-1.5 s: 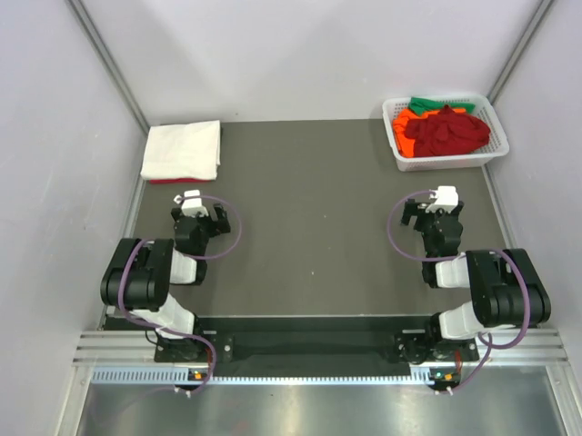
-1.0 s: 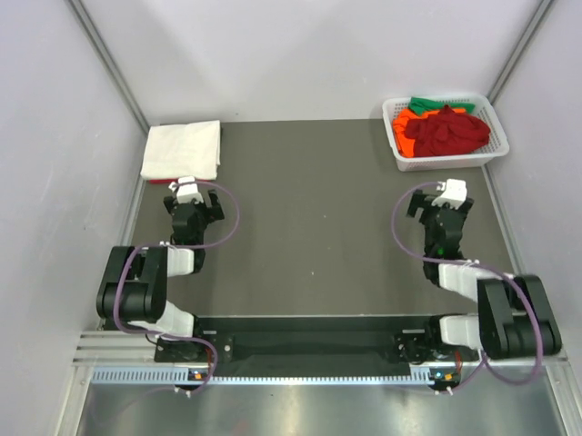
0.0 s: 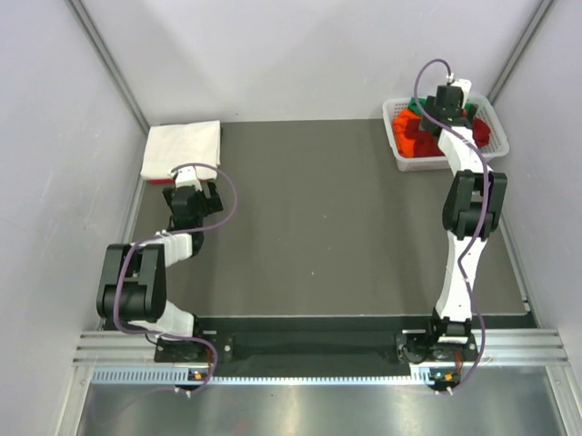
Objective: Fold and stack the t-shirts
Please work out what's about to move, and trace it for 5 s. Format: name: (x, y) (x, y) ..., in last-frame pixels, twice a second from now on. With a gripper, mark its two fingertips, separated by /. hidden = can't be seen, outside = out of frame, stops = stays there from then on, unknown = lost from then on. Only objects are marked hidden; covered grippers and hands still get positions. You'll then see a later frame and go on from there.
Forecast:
dark red t-shirt: (447, 134) (439, 114) (431, 93) (386, 168) (338, 232) (336, 235) (335, 231) (331, 203) (306, 186) (317, 244) (318, 248)
robot's left gripper: (186, 200)/(214, 194) (180, 175)/(210, 168) (189, 182)/(216, 172) (217, 184)/(239, 178) (279, 205)/(300, 209) (304, 216)/(323, 219) (316, 231)/(316, 231) (280, 177)/(280, 177) (216, 177)/(216, 177) (223, 219)/(244, 221) (262, 254)/(280, 255)
robot's right gripper: (432, 126)/(460, 132) (438, 134)/(438, 134) (469, 49)/(470, 49) (378, 111)/(384, 111) (346, 208)/(371, 206) (348, 234)/(367, 232) (347, 249)/(353, 248) (383, 164)/(383, 164) (413, 161)/(414, 161) (357, 228)/(381, 223) (317, 290)/(335, 282)

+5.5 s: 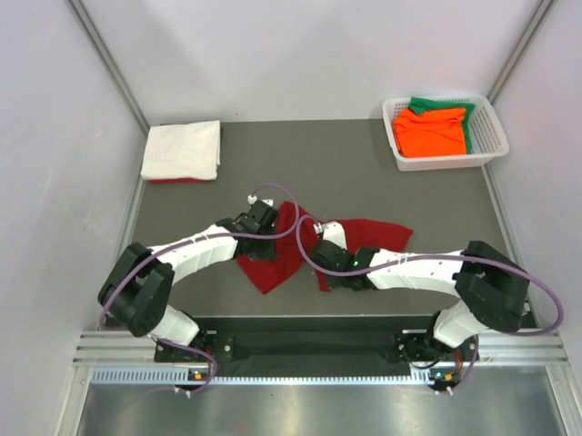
dark red t-shirt: (318, 248) (326, 230) (339, 200) (347, 210) (321, 217) (311, 199) stops
robot's left gripper: (272, 257)/(272, 257) (241, 196)/(241, 196) (174, 152)/(174, 152) (155, 133)/(155, 133) (207, 129)/(207, 129) (206, 137)/(207, 137) (185, 189)/(207, 183) (191, 267)/(205, 253) (204, 269)/(213, 255) (210, 255)/(211, 253) (210, 246)/(210, 246)
robot's right gripper: (331, 275)/(333, 274) (406, 193)/(407, 193) (514, 143)/(515, 143) (551, 136)/(551, 136) (393, 96)/(393, 96) (345, 102)/(351, 100) (364, 158)/(394, 158) (369, 237)/(397, 244) (377, 243)/(405, 253) (385, 253)/(412, 265) (394, 273)/(406, 279)

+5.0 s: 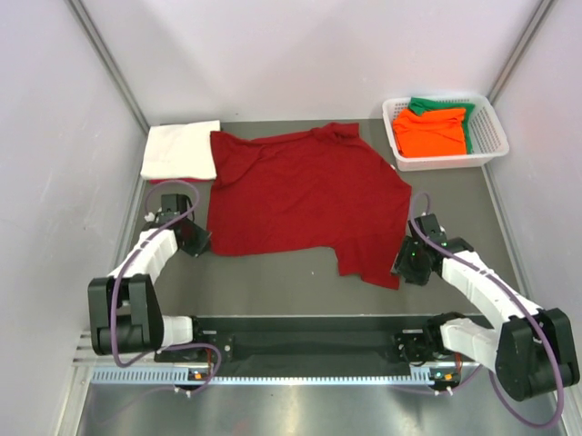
dark red t-shirt: (309, 197) (309, 197) (309, 196) (313, 188) (336, 163) (334, 235) (314, 264) (300, 265) (301, 255) (302, 252) (302, 258)
robot's left gripper: (210, 246)/(210, 246) (211, 245)/(211, 245) (211, 242)/(211, 242) (208, 200)/(208, 200) (155, 99)/(155, 99) (94, 111)/(94, 111) (177, 159)/(177, 159) (205, 173)/(205, 173) (206, 163)/(206, 163) (203, 160)/(203, 160) (202, 178)/(202, 178)
robot's right gripper: (394, 273)/(406, 279) (394, 279)/(405, 284) (391, 277)/(392, 277) (403, 199)/(404, 199) (527, 103)/(527, 103) outside (437, 125)/(437, 125) (382, 149)/(382, 149) (382, 123)/(382, 123) (377, 127)/(377, 127) (388, 167)/(388, 167)

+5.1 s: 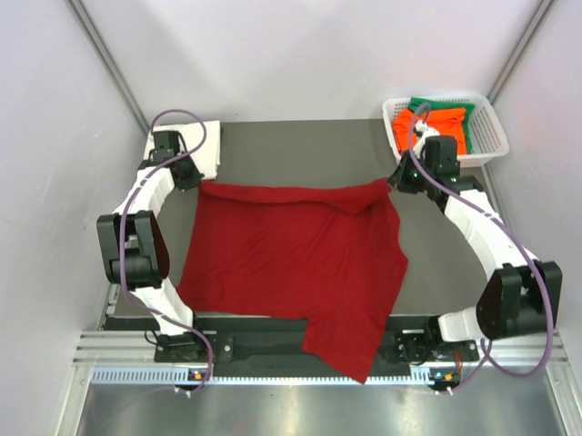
robot's left gripper: (199, 182)/(199, 182) (195, 203)/(195, 203) (195, 211)/(195, 211) (185, 212)/(191, 209) (214, 206)/(216, 205) (216, 210)/(217, 210) (215, 213)/(216, 212) (259, 206)/(263, 205) (291, 249)/(294, 249) (298, 253)/(302, 252) (328, 245)/(334, 242)
robot's right gripper: (389, 181)/(389, 181) (393, 207)/(393, 207) (392, 223)/(392, 223) (389, 232)/(409, 234) (377, 214)/(394, 217) (382, 202)/(394, 205) (394, 203)/(394, 203) (385, 200)/(404, 203) (343, 257)/(359, 252) (357, 237)/(358, 237) (360, 214)/(385, 212)

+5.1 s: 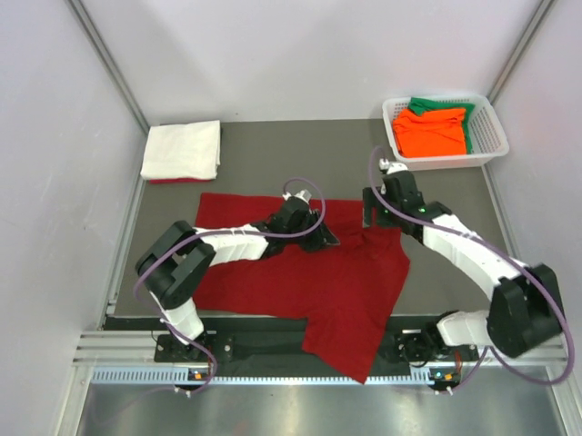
dark red t-shirt: (302, 268) (302, 268) (302, 268) (302, 268) (302, 268) (302, 269) (302, 269) (302, 270) (302, 270) (302, 270) (314, 263)
robot's left gripper: (333, 245)/(338, 242) (336, 252)/(345, 248) (334, 247)/(343, 243) (339, 241)/(339, 241) (338, 244)/(338, 244) (334, 250)/(334, 250) (330, 252)/(331, 252) (285, 220)/(295, 218) (234, 204)/(241, 201) (221, 215)/(228, 211) (214, 216)/(223, 211)
robot's right gripper: (365, 218)/(390, 216) (368, 245)/(390, 246) (373, 253)/(386, 256) (372, 251)/(377, 253) (379, 249)/(379, 249) (382, 263)/(382, 263) (380, 277)/(381, 277) (382, 218)/(405, 225) (384, 206)/(405, 212) (389, 210)/(398, 212) (409, 201)/(409, 201)

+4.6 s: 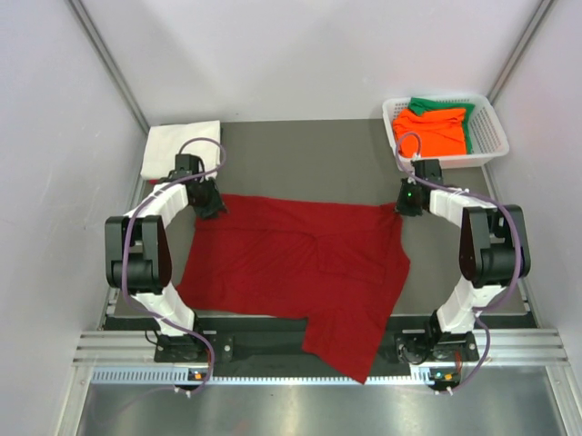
dark red t-shirt: (302, 270) (318, 260) (322, 258) (322, 258) (322, 258) (320, 257) stops
robot's left gripper: (219, 216)/(227, 212) (214, 215)/(223, 210) (210, 207)/(221, 202) (215, 190)/(220, 188) (217, 192)/(222, 190) (214, 191)/(214, 191) (198, 190)/(203, 188) (182, 238)/(196, 226) (193, 279)/(198, 274) (200, 293)/(204, 289) (194, 288)/(198, 283)
robot's right gripper: (395, 211)/(397, 211) (411, 191)/(411, 191) (410, 190)/(411, 190) (408, 194)/(408, 194) (407, 196)/(407, 196) (406, 197)/(406, 197) (401, 181)/(405, 182) (395, 197)/(419, 202) (375, 227)/(399, 231) (370, 237)/(393, 240) (369, 241)/(392, 244)

